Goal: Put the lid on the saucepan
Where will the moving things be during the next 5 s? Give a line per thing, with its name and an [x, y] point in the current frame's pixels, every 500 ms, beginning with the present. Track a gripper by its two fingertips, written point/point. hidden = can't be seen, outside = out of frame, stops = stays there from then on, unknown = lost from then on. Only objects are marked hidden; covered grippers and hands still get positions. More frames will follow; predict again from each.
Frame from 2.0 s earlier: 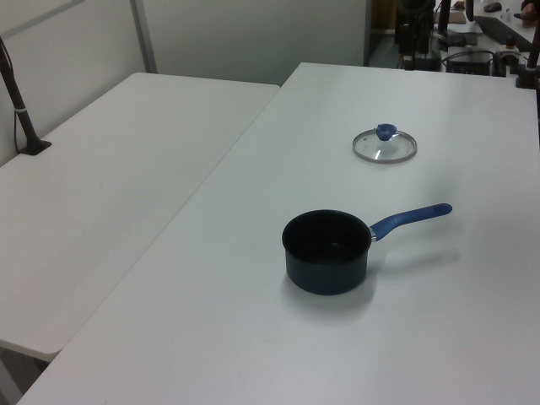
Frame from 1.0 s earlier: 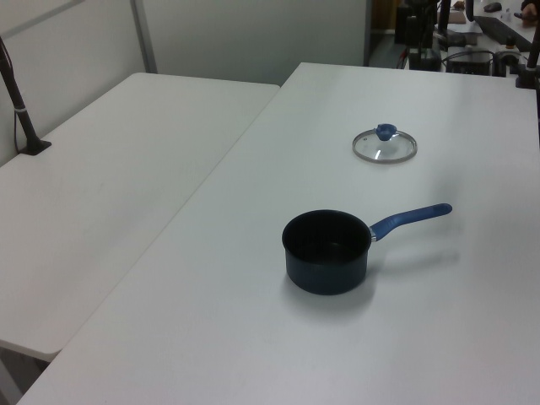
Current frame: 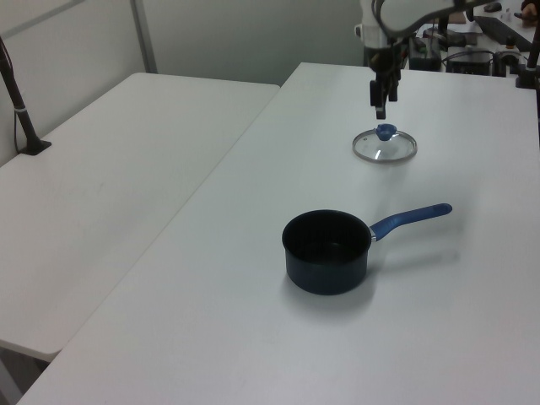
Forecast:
glass lid with blue knob: [385, 144] [385, 144] [385, 144] [385, 144] [385, 144] [384, 143] [382, 137] [379, 126] [375, 118] [365, 121] [351, 140]
gripper: [393, 103]/[382, 120] [396, 109]/[385, 125] [397, 116]/[385, 132] [394, 116]/[382, 132] [393, 119]/[381, 134] [394, 129]/[384, 142] [392, 130]/[384, 140] [387, 114]/[380, 124] [383, 103]/[378, 115] [372, 108]/[369, 121] [356, 125]/[354, 140]

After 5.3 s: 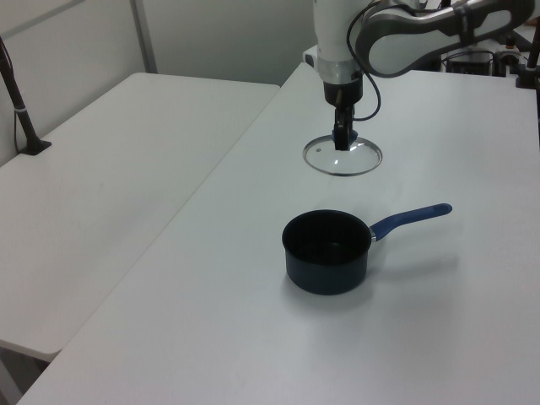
glass lid with blue knob: [343, 154] [340, 183] [341, 212] [336, 226] [329, 230] [325, 233] stops
gripper: [349, 137]/[346, 154] [345, 162]/[342, 181] [347, 196]/[346, 217] [340, 209]/[338, 230] [334, 210]/[332, 232] [330, 213]/[327, 235] [330, 214]/[327, 236] [331, 206]/[326, 240] [329, 197]/[324, 231] [352, 153]/[345, 184] [376, 96]/[368, 120]

